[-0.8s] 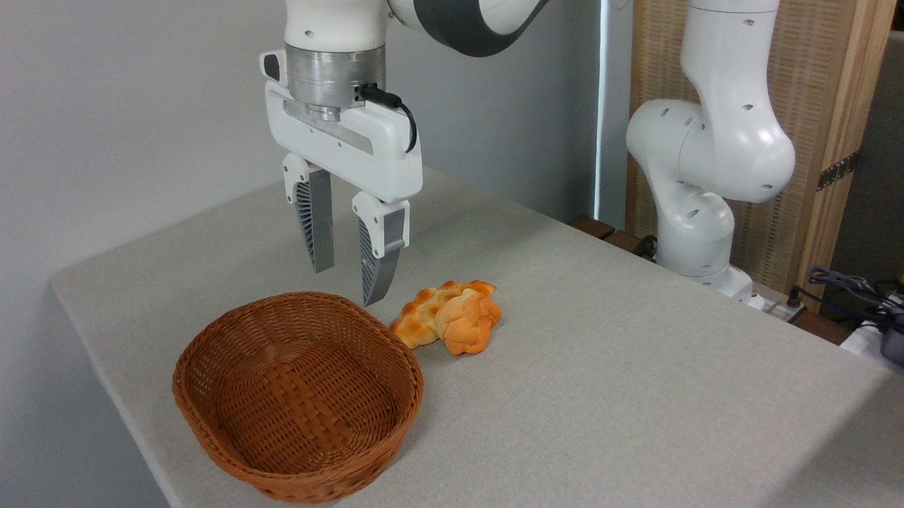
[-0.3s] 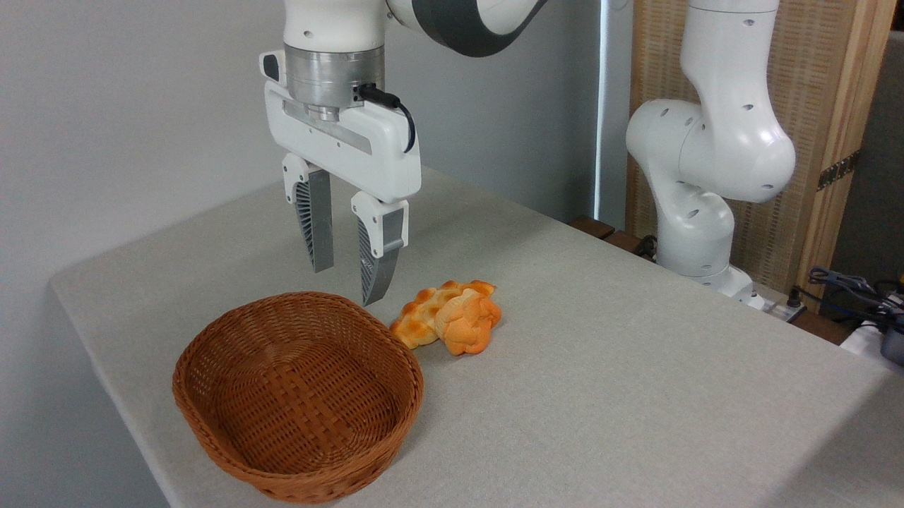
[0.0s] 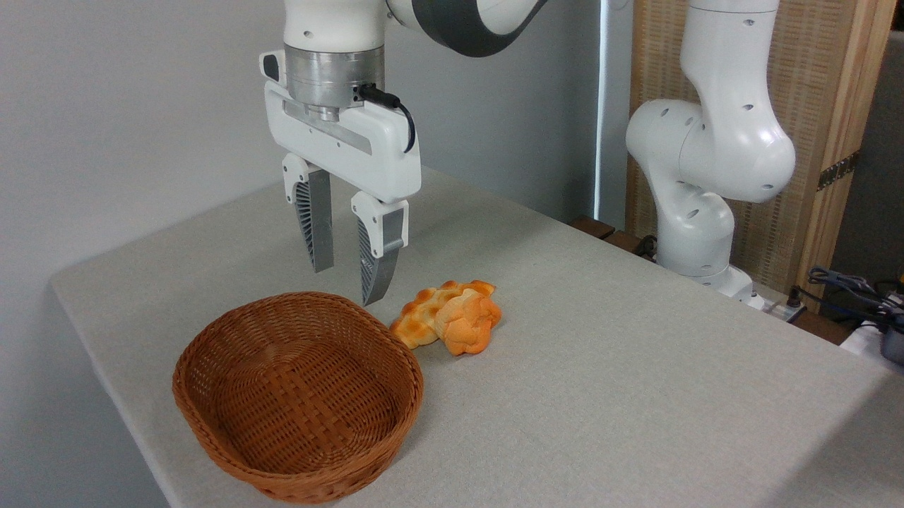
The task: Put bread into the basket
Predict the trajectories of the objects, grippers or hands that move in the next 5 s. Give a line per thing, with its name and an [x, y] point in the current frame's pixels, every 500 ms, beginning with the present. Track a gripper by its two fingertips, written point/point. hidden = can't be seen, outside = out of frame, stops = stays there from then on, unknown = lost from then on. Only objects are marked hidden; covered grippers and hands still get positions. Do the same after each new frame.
round knotted bread roll: [468, 322] [468, 322] [468, 322] [468, 322] [468, 322] [477, 326] [487, 334] [496, 342] [501, 345] [499, 340] [497, 334]
robot gripper: [323, 270]/[371, 303] [323, 270]/[371, 303] [325, 271]/[374, 303] [359, 264]/[406, 295] [417, 274]/[462, 303] [445, 292]/[489, 319] [455, 308]/[496, 334] [466, 324]/[504, 349] [472, 334]/[505, 357] [471, 337]/[498, 355] [470, 340]/[490, 353]

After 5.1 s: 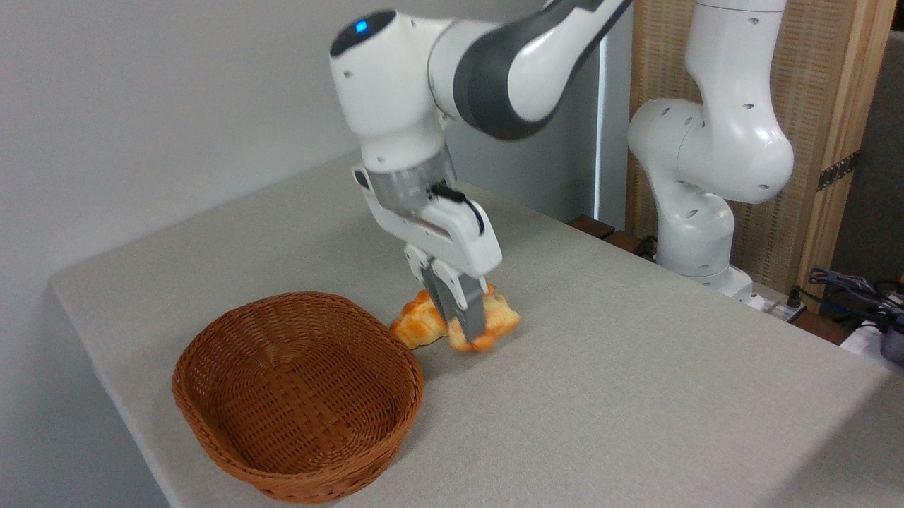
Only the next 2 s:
round knotted bread roll: [483, 322] [392, 292] [335, 345] [325, 394] [324, 400]
robot gripper: [455, 327]/[476, 340] [363, 289]/[383, 303] [305, 343]/[325, 359] [279, 335]/[315, 370] [308, 275]/[355, 311]

